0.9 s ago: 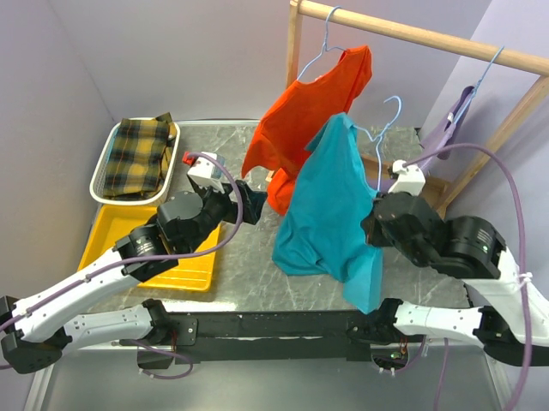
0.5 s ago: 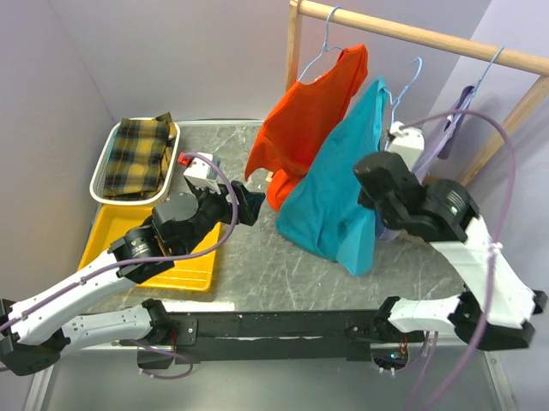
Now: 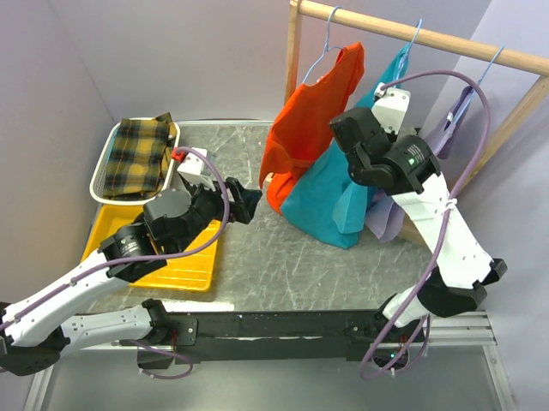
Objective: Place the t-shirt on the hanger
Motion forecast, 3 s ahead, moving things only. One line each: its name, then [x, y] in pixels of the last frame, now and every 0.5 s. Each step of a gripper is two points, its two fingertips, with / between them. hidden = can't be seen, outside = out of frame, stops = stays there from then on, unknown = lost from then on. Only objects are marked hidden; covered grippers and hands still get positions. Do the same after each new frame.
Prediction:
light blue wire hanger: [400, 80] [406, 70] [396, 81] [389, 84] stops
robot's left gripper: [229, 184]/[260, 191] [230, 182]/[261, 190] [230, 182]/[262, 189] [231, 182]/[263, 189] [232, 186]/[263, 193] [234, 210]/[264, 213] [236, 237]/[264, 237]
robot's right gripper: [373, 150]/[373, 150] [380, 137]/[380, 137] [371, 145]/[371, 145] [354, 152]/[376, 157] [350, 174]/[373, 177] [283, 226]/[304, 220] [270, 241]/[295, 233]

